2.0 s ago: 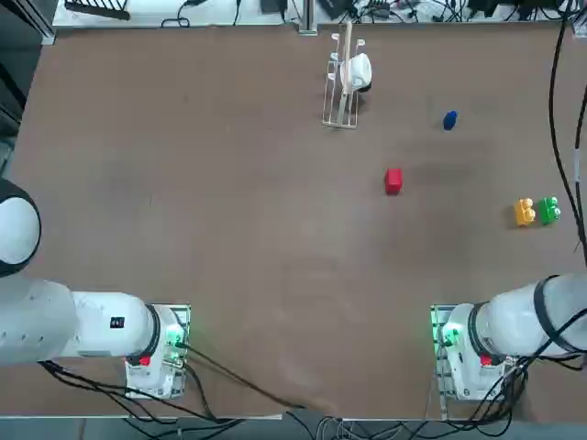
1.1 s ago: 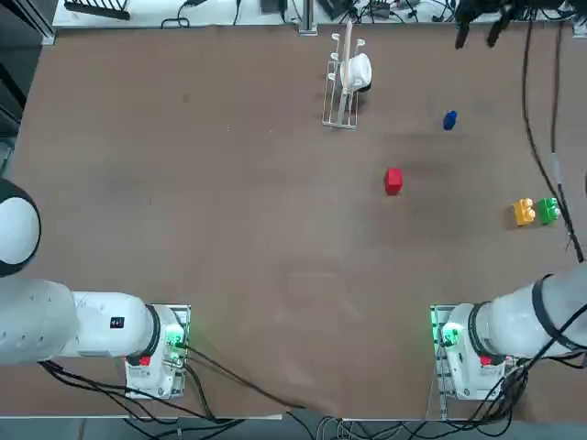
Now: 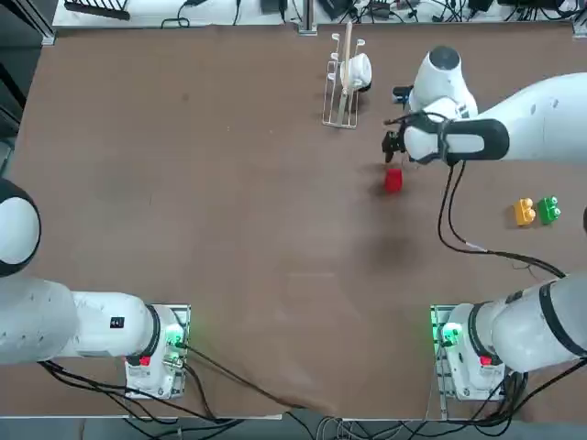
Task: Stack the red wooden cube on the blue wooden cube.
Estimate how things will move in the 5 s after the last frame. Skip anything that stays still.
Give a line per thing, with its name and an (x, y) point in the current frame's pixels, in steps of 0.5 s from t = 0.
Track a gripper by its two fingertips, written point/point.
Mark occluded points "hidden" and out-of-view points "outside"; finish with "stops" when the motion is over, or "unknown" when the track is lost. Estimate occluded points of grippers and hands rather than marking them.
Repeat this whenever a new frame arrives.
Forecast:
red wooden cube: (393, 181) (393, 181) (393, 181) (393, 181) (393, 174) (427, 125) (457, 98) (464, 98) (463, 102) (462, 106) (461, 108)
right gripper: (387, 161)/(410, 160) (382, 176)/(405, 176) (380, 181)/(403, 181) (382, 182)/(399, 182) (384, 175)/(401, 175) (417, 127)/(435, 125) (445, 101)/(465, 97) (452, 101)/(472, 97) (451, 105)/(471, 101) (450, 109)/(469, 105) (449, 111)/(468, 107)

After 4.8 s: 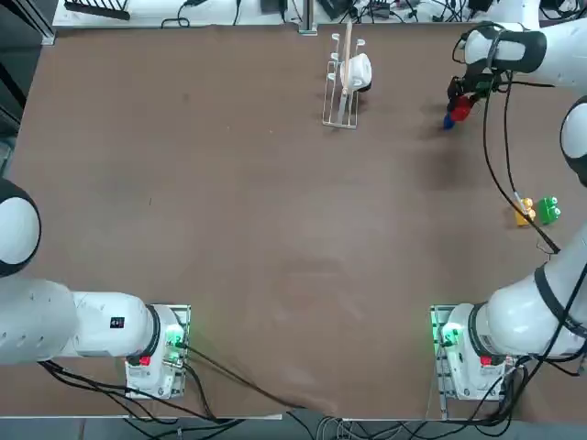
right gripper: (449, 111)/(469, 106) (448, 111)/(468, 107) (448, 111)/(467, 107) (448, 111)/(467, 107) (448, 111)/(467, 107) (447, 111)/(467, 107) (447, 107)/(469, 105) (455, 86)/(479, 84) (480, 42)/(508, 40) outside outside

